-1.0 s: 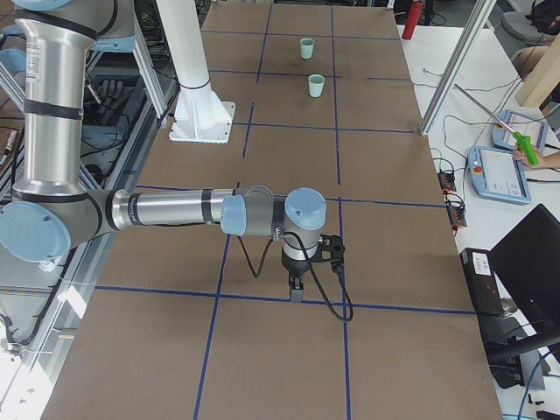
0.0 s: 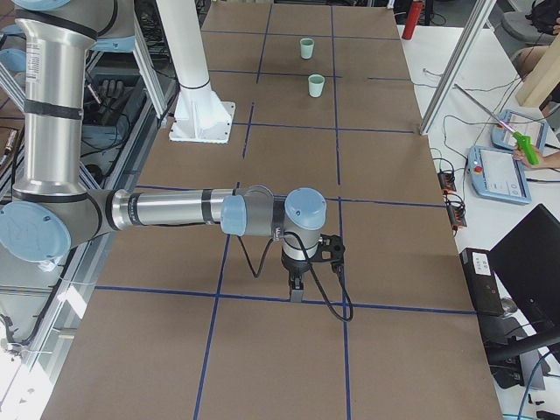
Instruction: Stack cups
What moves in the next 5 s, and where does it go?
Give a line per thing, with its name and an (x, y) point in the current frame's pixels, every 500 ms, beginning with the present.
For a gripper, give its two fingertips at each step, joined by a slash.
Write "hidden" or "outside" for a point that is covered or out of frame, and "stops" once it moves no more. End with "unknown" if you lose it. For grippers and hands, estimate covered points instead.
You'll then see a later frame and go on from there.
pale green cup: (307, 48) (307, 48) (307, 48) (307, 48) (307, 48) (308, 45) (310, 36) (312, 31) (317, 50) (319, 62) (317, 69)
robot's left gripper: outside (320, 5)/(320, 12) (310, 28)/(311, 34) (305, 38)/(306, 44) (304, 42)/(304, 48) (303, 47)/(303, 49) (304, 41)/(304, 41) (312, 26)/(313, 26) (316, 44)/(317, 45) (314, 65)/(314, 66) (313, 69)/(313, 69)

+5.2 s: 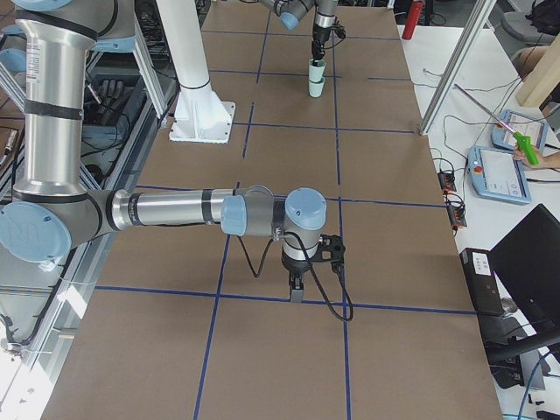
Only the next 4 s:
pale green cup: (317, 71) (317, 76) (317, 80) stops
robot's left gripper: (313, 69)/(313, 69) (313, 69)/(313, 70) (315, 57)/(318, 64) (326, 32)/(328, 38) (326, 5)/(324, 13) outside/(318, 3) outside/(315, 3) stops

